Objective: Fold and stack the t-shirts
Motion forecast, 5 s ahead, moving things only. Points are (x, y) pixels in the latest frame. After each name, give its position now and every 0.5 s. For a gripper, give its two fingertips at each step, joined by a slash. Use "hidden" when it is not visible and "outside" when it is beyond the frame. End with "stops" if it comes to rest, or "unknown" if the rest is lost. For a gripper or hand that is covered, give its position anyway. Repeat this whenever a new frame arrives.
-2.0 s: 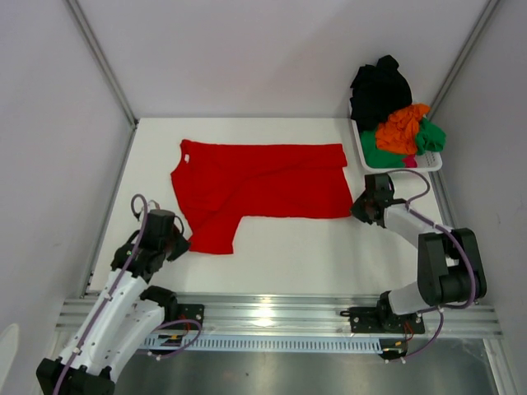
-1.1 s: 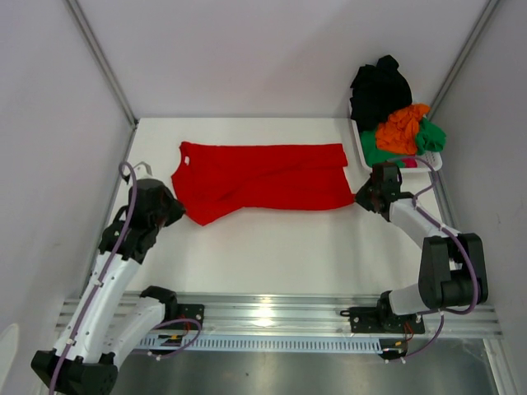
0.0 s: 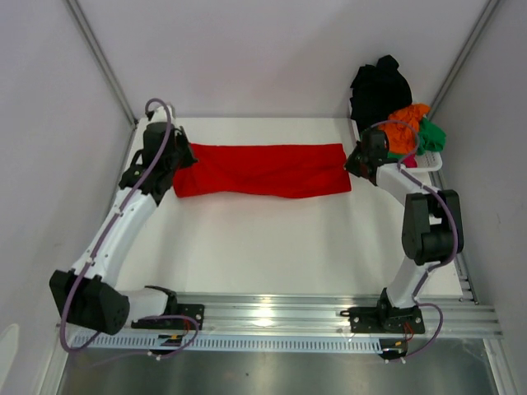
robot's left gripper: (191, 150)/(191, 150) (203, 133)/(203, 133) (205, 130)/(205, 130) (200, 132)/(200, 132) (198, 130)/(198, 130) (189, 130)/(208, 123) (183, 133)/(204, 120) (207, 174)/(218, 157) (204, 174)/(215, 157) (206, 171)/(213, 159) (211, 161)/(211, 161)
robot's right gripper: (346, 167)/(346, 167) (346, 162)/(346, 162) (342, 161)/(342, 161) (342, 157)/(342, 157) (348, 162)/(348, 162) (332, 147)/(351, 155) (289, 128)/(310, 128) (285, 144)/(307, 142) (293, 140)/(316, 139) (295, 140)/(318, 139) (297, 140)/(320, 139)

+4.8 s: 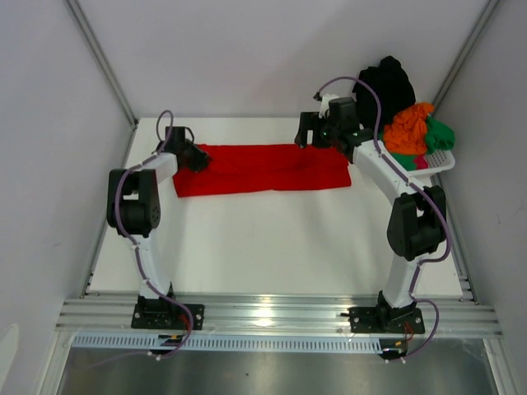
robot's left gripper: (209, 164)/(212, 159) (213, 150)/(213, 150) (224, 136)/(224, 135) (212, 134)/(226, 118) (222, 155)/(235, 143) (234, 161)/(244, 144) (238, 156)/(246, 139) (244, 144)/(248, 135) (241, 146)/(241, 146) (192, 144)/(216, 135) (190, 175)/(209, 162)
robot's right gripper: (297, 140)/(320, 139) (302, 138)/(325, 138) (307, 140)/(329, 141) (307, 141)/(329, 143) (304, 154)/(325, 157) (303, 152)/(325, 155) (306, 152)/(327, 156) (306, 155)/(327, 159) (317, 158)/(317, 159) (305, 150)/(327, 148) (303, 150)/(327, 149)

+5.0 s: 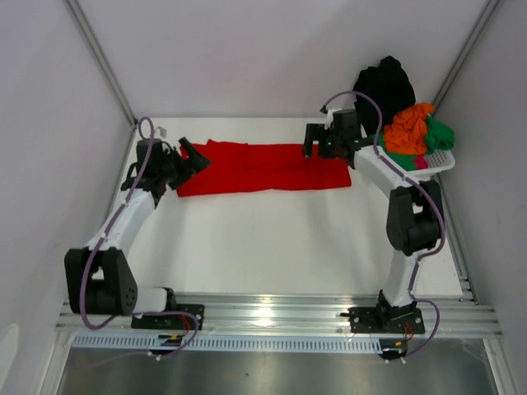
red t-shirt: (260, 168) (260, 168) (262, 167) (262, 167) (262, 167) (262, 167) (262, 167) (262, 168) (263, 171) (262, 185) (255, 211)
robot's left gripper: (191, 176)/(210, 162) (201, 180)/(212, 166) (201, 183)/(211, 169) (200, 185)/(211, 170) (182, 158)/(201, 144) (192, 168)/(207, 151) (206, 172)/(214, 146) (223, 163)/(223, 138) (226, 178)/(225, 157) (222, 188)/(224, 168) (205, 186)/(218, 168)
robot's right gripper: (303, 152)/(326, 152) (309, 170)/(328, 174) (313, 170)/(332, 174) (313, 170)/(334, 173) (306, 152)/(329, 150) (306, 159)/(326, 149) (306, 170)/(313, 147) (311, 170)/(316, 147) (311, 172)/(315, 149) (300, 197)/(300, 174) (277, 246)/(281, 223)

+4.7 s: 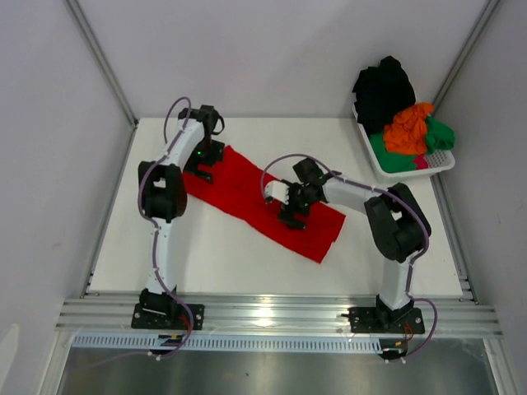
red t-shirt: (258, 202) (252, 219) (247, 231) (246, 227) (246, 227) (246, 227) (248, 226) (262, 214) (287, 194) stops
robot's left gripper: (211, 184)/(220, 164) (203, 182)/(222, 167) (214, 190)/(234, 178) (215, 190)/(237, 181) (258, 185)/(280, 174) (165, 180)/(184, 158) (159, 206)/(178, 186) (160, 206)/(180, 187) (177, 202)/(199, 187) (196, 193)/(218, 187) (217, 193)/(237, 194)
robot's right gripper: (289, 228)/(290, 204) (262, 248)/(274, 228) (238, 269)/(255, 250) (254, 204)/(277, 194) (297, 166)/(320, 163) (238, 133)/(259, 127) (213, 202)/(235, 191) (245, 174)/(268, 169) (277, 160)/(300, 160) (273, 139)/(299, 135) (319, 147)/(343, 149)

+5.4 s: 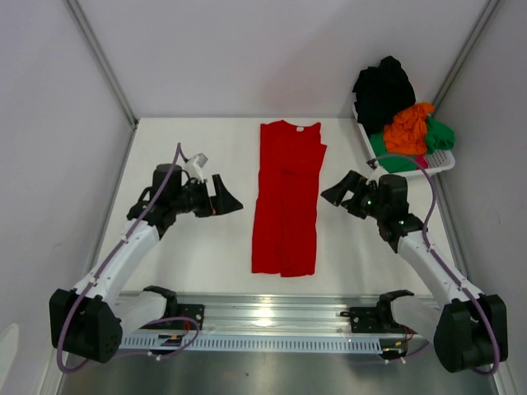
red t-shirt: (287, 197) (287, 197) (287, 197) (287, 197) (287, 197) (287, 197) (287, 199) (287, 203) (287, 207) (287, 198) (287, 186)
robot's left gripper: (224, 209)/(242, 206) (230, 254)/(248, 247) (240, 270)/(254, 262) (245, 274)/(258, 266) (250, 271)/(258, 266) (253, 269)/(258, 266) (249, 270)/(249, 270) (248, 283)/(248, 283) (248, 279)/(248, 279) (251, 253)/(251, 253) (251, 216)/(251, 216)
robot's right gripper: (323, 193)/(341, 202) (306, 257)/(321, 263) (312, 269)/(321, 275) (310, 265)/(318, 272) (307, 265)/(314, 271) (308, 269)/(311, 271) (309, 272)/(309, 272) (317, 279)/(317, 279) (318, 283)/(318, 283) (314, 258)/(314, 258) (316, 218)/(316, 218)

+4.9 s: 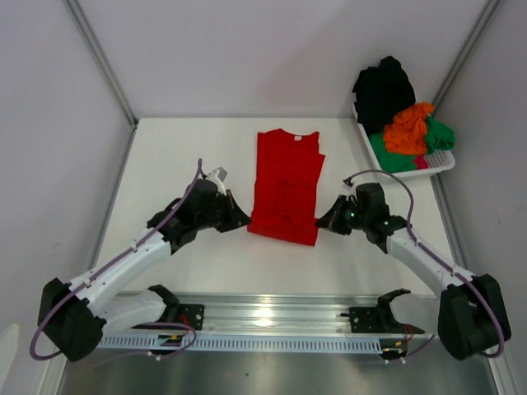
red t-shirt: (287, 186) (287, 183) (287, 181) (287, 179) (287, 179) (287, 179) (286, 177) (285, 171) stops
robot's left gripper: (250, 220)/(250, 220) (257, 188)/(257, 188) (262, 177)/(262, 177) (263, 183)/(263, 183) (248, 167)/(268, 158) (253, 171)/(253, 171) (265, 184)/(265, 184) (268, 171)/(268, 171) (252, 167)/(266, 154) (239, 168)/(257, 160) (247, 214)/(265, 206)
robot's right gripper: (316, 223)/(316, 223) (310, 191)/(310, 191) (307, 185)/(307, 185) (308, 186)/(308, 186) (300, 172)/(312, 178) (295, 175)/(295, 175) (292, 188)/(292, 188) (297, 172)/(297, 172) (290, 153)/(300, 159) (306, 162)/(327, 166) (312, 209)/(331, 214)

